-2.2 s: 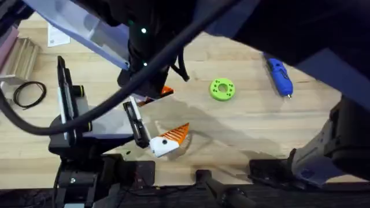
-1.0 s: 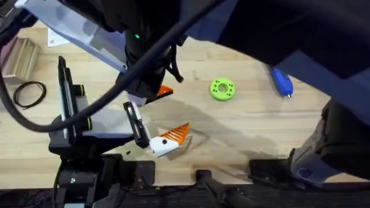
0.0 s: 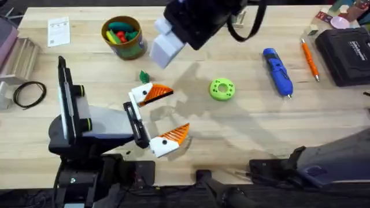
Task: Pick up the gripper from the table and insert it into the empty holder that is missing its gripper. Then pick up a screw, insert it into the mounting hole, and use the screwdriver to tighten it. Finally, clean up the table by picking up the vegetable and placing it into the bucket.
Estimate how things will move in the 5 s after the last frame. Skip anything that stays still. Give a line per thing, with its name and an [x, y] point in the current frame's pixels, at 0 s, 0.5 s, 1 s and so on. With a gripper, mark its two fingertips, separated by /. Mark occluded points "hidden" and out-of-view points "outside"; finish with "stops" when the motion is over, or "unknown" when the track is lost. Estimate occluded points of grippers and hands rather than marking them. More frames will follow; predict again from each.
left gripper: [173, 91]/[189, 122] [173, 91]/[189, 122] [174, 92]/[189, 122] [175, 94]/[187, 120] [177, 98]/[185, 115] [179, 103]/[182, 110] [180, 105]/[181, 107] stops
right gripper: [164, 49]/[165, 59] [221, 57]/[221, 67] [246, 59]/[245, 68] [256, 59]/[260, 66] [260, 58]/[275, 60] [264, 57]/[290, 55] [264, 60]/[294, 56] [263, 66]/[293, 63] [261, 67]/[288, 63] [261, 68]/[283, 65] [265, 63]/[281, 63]

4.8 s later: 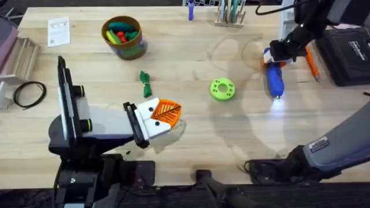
blue electric screwdriver: [273, 73] [273, 66] [265, 21] [233, 9] [199, 8] [186, 17] [173, 29] [154, 39] [142, 51] [138, 57] [136, 59]
right gripper: [265, 67]/[281, 66] [264, 57]/[280, 58] outside outside outside outside [169, 10]/[176, 4] [141, 35]/[150, 13] [129, 54]/[137, 27] [125, 62]/[133, 35] [124, 64]/[131, 37]

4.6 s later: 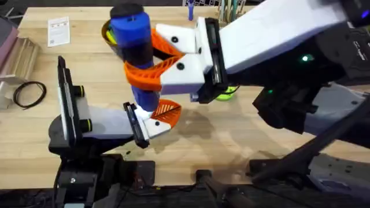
blue electric screwdriver: [137, 58] [136, 59] [134, 60] [133, 61] [125, 50] [131, 36] [221, 44] [261, 60] [258, 72] [258, 68] [257, 65]
left gripper: [180, 105]/[181, 107] [180, 105]/[181, 107] [180, 105]/[181, 107] [180, 105]/[181, 107] [180, 105]/[181, 107] [180, 105]/[181, 107] [180, 105]/[181, 107] [180, 105]/[181, 107] [180, 105]/[181, 107] [176, 96]/[185, 114] [166, 86]/[185, 114]
right gripper: [125, 63]/[132, 36] [124, 64]/[131, 37] [122, 66]/[129, 38] [121, 67]/[128, 38] [113, 60]/[120, 29] [113, 35]/[120, 13] [202, 46]/[212, 37] [246, 64]/[253, 52] [247, 77]/[251, 65] [244, 56]/[254, 44] [247, 37]/[269, 25]

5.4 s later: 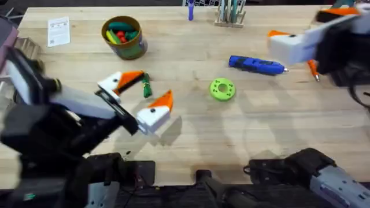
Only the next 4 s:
green toy vegetable bundle: [146, 84] [146, 84] [146, 84] [146, 84] [145, 82] [143, 78] [136, 64] [114, 18] [120, 24]
left gripper: [145, 73]/[171, 90] [120, 51]/[153, 58] [117, 64]/[148, 66] [124, 78]/[151, 74] [131, 81]/[151, 76] [135, 77]/[148, 75] [133, 61]/[139, 60] [111, 9]/[118, 10] [117, 18]/[124, 19]
right gripper: [269, 33]/[317, 16] [291, 64]/[330, 53] [283, 70]/[321, 62] stops

